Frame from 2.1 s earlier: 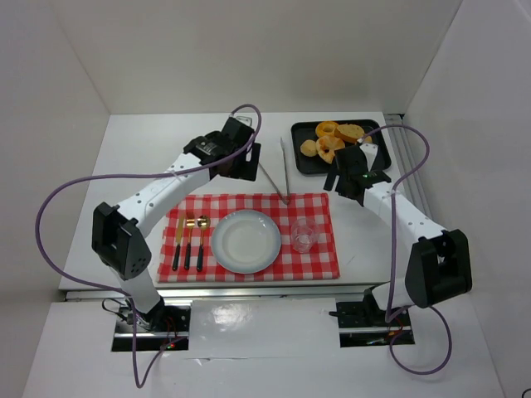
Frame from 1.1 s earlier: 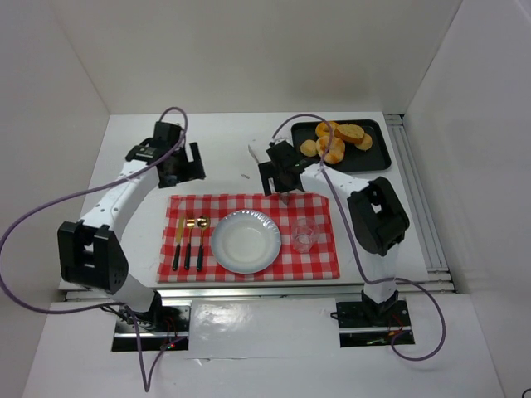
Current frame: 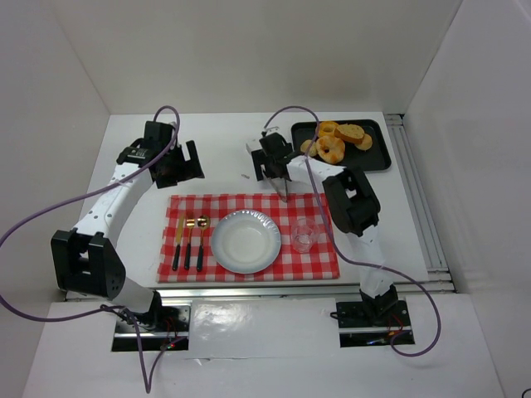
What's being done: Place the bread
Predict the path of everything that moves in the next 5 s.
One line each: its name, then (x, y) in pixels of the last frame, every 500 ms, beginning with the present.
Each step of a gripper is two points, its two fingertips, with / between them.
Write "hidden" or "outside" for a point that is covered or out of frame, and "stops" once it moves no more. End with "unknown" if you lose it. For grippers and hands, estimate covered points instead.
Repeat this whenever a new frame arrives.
metal tongs: (273, 169) (272, 169) (276, 157) (298, 148) (338, 156) (355, 153) (362, 148) (361, 147) (355, 144) (310, 173) (283, 231)
bread slice: (349, 133) (349, 133) (349, 133) (349, 133) (349, 133) (349, 133) (349, 133) (351, 129) (335, 122) (268, 152) (241, 233)
robot's left gripper: (177, 183)/(202, 175) (177, 182)/(203, 174) (177, 182)/(203, 174) (177, 181)/(203, 173) (180, 180)/(206, 172) (180, 180)/(206, 172) (182, 180)/(208, 172) (184, 180)/(209, 172) (182, 176)/(208, 169) (166, 166)/(192, 157) (164, 169)/(190, 159)
robot's right gripper: (262, 175)/(284, 170) (264, 180)/(285, 177) (270, 168)/(274, 167) (302, 155)/(309, 155) (327, 171)/(339, 172) (359, 164)/(372, 170) (357, 151)/(370, 158) (356, 156)/(362, 159) (365, 137)/(370, 140) (298, 192)/(302, 191) (288, 239)/(292, 236)

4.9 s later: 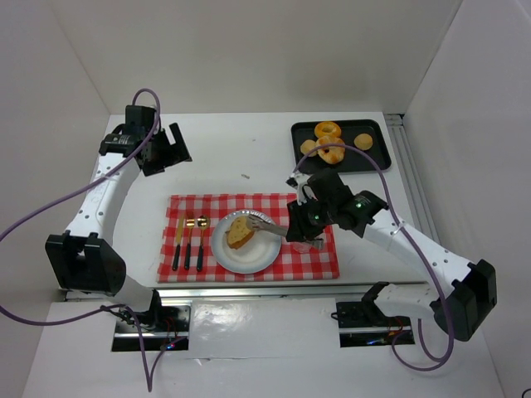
metal tongs: (284, 232) (284, 219) (336, 164) (361, 157) (361, 154) (366, 142) (292, 193) (265, 243) (263, 246) (265, 236) (288, 203)
small round bun: (363, 142) (363, 142) hidden (363, 142) (363, 141) (367, 117) (264, 169) (227, 232) (230, 242) stops
robot's left gripper: (164, 169)/(190, 158) (166, 170)/(191, 159) (170, 170)/(194, 160) (174, 172)/(198, 163) (196, 185)/(221, 181) (208, 191)/(234, 188) (193, 186)/(217, 178) (185, 185)/(210, 175) stops
robot's right gripper: (288, 239)/(292, 236) (285, 229)/(296, 223) (332, 171)/(346, 174) (354, 166)/(368, 172) (357, 162)/(364, 165) (363, 151)/(368, 153) (293, 197)/(298, 195) (269, 254)/(274, 250) (269, 256)/(277, 249) (266, 249)/(278, 239) (286, 207)/(302, 202)

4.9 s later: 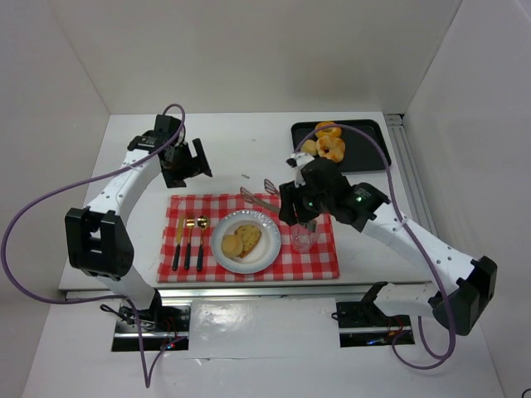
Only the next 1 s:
metal tongs: (278, 206) (333, 186) (352, 213)
robot's right gripper: (280, 216)/(295, 210) (324, 191)/(341, 193) (347, 215)/(365, 222)

